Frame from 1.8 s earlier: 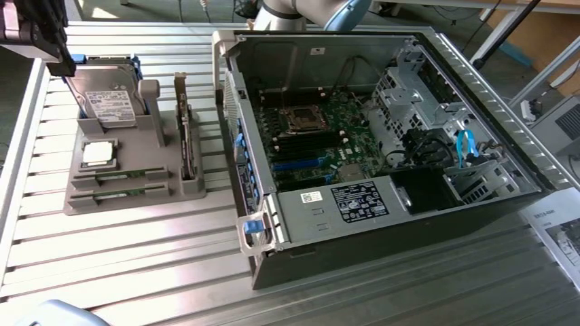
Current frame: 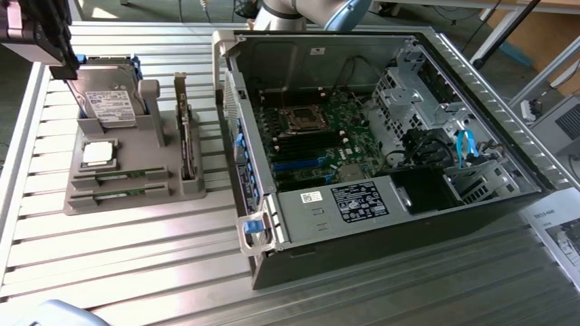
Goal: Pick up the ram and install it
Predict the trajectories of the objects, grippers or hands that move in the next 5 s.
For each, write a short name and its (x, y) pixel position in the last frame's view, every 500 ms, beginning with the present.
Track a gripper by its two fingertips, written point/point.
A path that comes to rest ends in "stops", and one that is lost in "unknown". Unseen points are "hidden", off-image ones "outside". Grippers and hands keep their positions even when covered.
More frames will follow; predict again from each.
black robot gripper: (65, 78)/(68, 67) (67, 78)/(69, 67) (68, 80)/(71, 69) (70, 83)/(72, 72) (72, 88)/(75, 76) (75, 92)/(77, 81) (77, 97)/(80, 85) (79, 101)/(82, 89) (81, 104)/(84, 93) (83, 108)/(86, 96) (85, 113)/(87, 101)

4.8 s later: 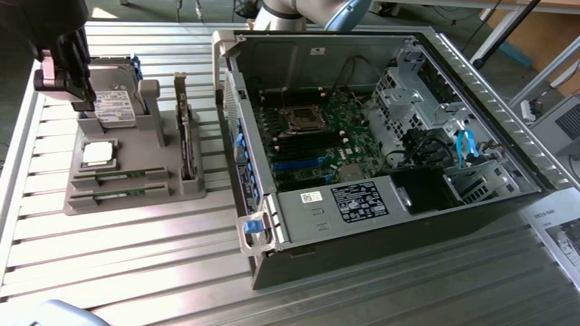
black robot gripper: (84, 110)/(87, 99) (85, 116)/(88, 104) (86, 121)/(89, 109) (87, 129)/(90, 117) (86, 148)/(89, 135) (86, 148)/(89, 135) (90, 148)/(93, 135) (98, 147)/(100, 134) (103, 146)/(105, 133) stops

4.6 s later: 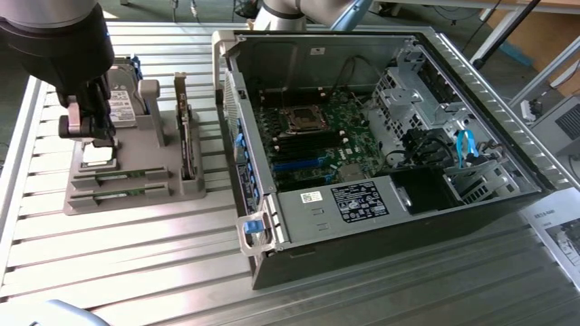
black robot gripper: (104, 147)/(106, 134) (105, 148)/(107, 136) (106, 150)/(108, 138) (108, 151)/(109, 139) (109, 153)/(111, 141) (111, 156)/(113, 145) (113, 160)/(115, 148) (116, 163)/(117, 151) (118, 166)/(120, 154) (120, 169)/(121, 157) (122, 171)/(123, 160)

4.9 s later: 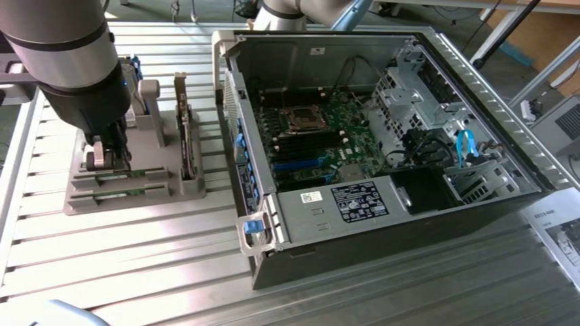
black robot gripper: (121, 170)/(122, 159) (123, 172)/(124, 161) (123, 174)/(124, 163) (123, 175)/(124, 164) (123, 175)/(124, 164) (124, 176)/(125, 166) (126, 178)/(126, 168) (127, 180)/(128, 170) (128, 182)/(129, 171) stops

